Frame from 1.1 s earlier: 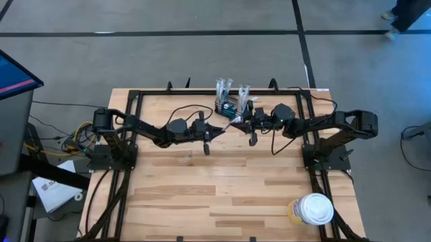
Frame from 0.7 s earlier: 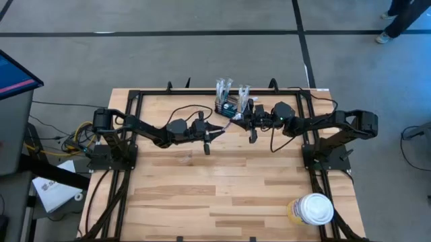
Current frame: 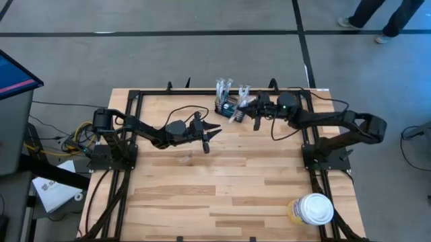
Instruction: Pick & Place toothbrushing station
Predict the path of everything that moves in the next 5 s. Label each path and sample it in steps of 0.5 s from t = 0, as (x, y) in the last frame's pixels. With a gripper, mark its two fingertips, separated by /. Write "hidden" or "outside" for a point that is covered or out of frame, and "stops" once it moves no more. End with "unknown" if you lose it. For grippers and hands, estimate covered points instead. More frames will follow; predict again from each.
wrapped white toothbrush: (236, 113) (243, 104) (241, 102) (240, 103) (241, 104) (242, 104) (242, 106) (244, 105) stops
robot's right gripper: (236, 108)/(236, 107) (245, 96)/(245, 96) (245, 93)/(245, 93) (241, 97)/(242, 97) (243, 101)/(243, 101) (244, 103)/(244, 103) (240, 106)/(240, 105) (239, 109)/(241, 106) (242, 106)/(245, 100) (244, 103)/(247, 96) (250, 103)/(254, 96)

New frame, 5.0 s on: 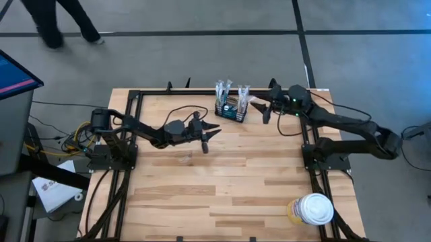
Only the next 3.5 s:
robot's left gripper: (220, 126)/(221, 130) (195, 124)/(195, 128) (176, 132)/(177, 135) (170, 134)/(171, 137) stops
robot's right gripper: (250, 103)/(254, 96) (262, 114)/(263, 108) (274, 125)/(274, 121) (272, 137)/(272, 134) stops

